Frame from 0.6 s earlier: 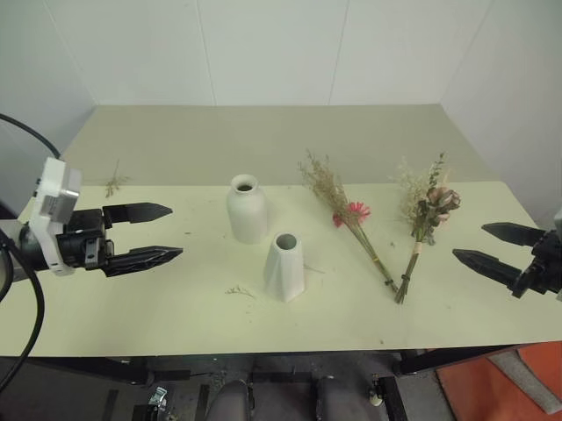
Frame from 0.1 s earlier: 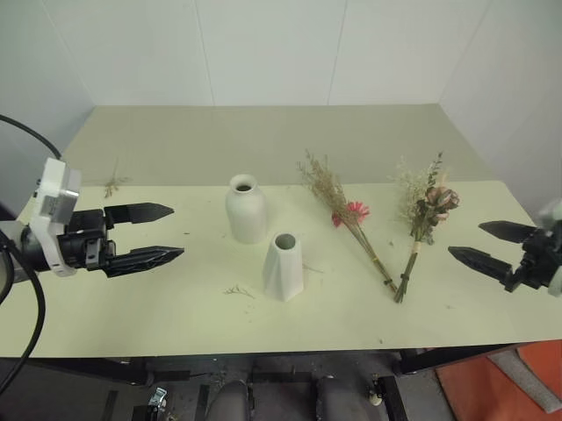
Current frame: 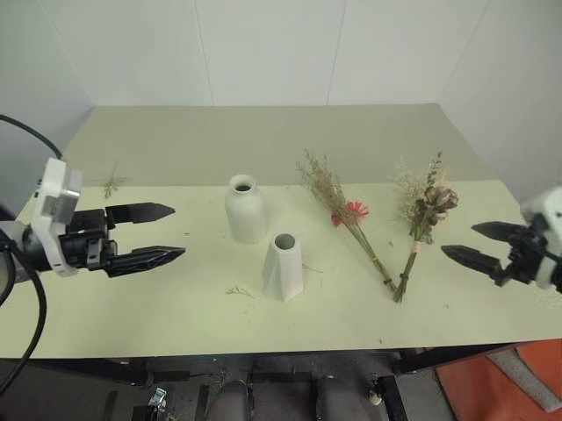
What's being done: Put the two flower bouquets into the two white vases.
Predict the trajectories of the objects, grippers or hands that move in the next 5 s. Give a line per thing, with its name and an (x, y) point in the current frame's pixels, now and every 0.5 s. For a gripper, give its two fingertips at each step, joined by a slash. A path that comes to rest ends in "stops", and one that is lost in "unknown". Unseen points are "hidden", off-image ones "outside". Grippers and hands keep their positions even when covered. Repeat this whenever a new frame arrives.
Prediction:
pink rose bouquet: (425, 215) (425, 215) (425, 215) (395, 158) (358, 88) (296, 42) (245, 41) (230, 49) (223, 68) (221, 88) (228, 104)
left gripper: (176, 210)/(185, 250) (181, 214)/(191, 254) (187, 218)/(197, 258) (185, 208)/(198, 246) (182, 195)/(199, 232) (179, 190)/(198, 225) (176, 191)/(196, 225) (174, 192)/(194, 227) (172, 191)/(192, 226) (164, 187)/(186, 221) (160, 184)/(184, 218)
right gripper: (471, 227)/(441, 247) (441, 234)/(420, 249) (411, 240)/(399, 251) (379, 195)/(372, 201) (343, 138)/(337, 142) (283, 98)/(278, 101) (233, 94)/(229, 97) (219, 103)/(214, 105) (222, 129)/(218, 133) (228, 139)/(214, 147) (246, 149)/(224, 171)

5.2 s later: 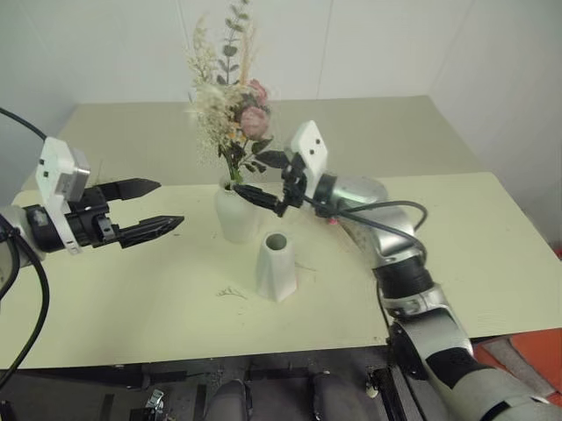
dried grass bouquet with red flowers: (346, 215) (346, 215) (346, 215) (346, 215) (363, 183) (394, 88) (350, 74) (288, 84) (279, 105) (279, 149) (282, 174)
left gripper: (161, 184)/(184, 218) (169, 187)/(187, 225) (171, 193)/(182, 233) (173, 196)/(182, 235) (175, 194)/(184, 234) (185, 201)/(187, 242) (187, 205)/(186, 247) stops
right gripper: (255, 156)/(232, 187) (342, 160)/(323, 192) (380, 221)/(361, 244) (360, 246)/(352, 256) (376, 216)/(371, 221) (375, 143)/(370, 146) (328, 143)/(324, 146) (272, 162)/(268, 166) (265, 181)/(261, 184) (274, 203)/(263, 216) (308, 206)/(293, 238)

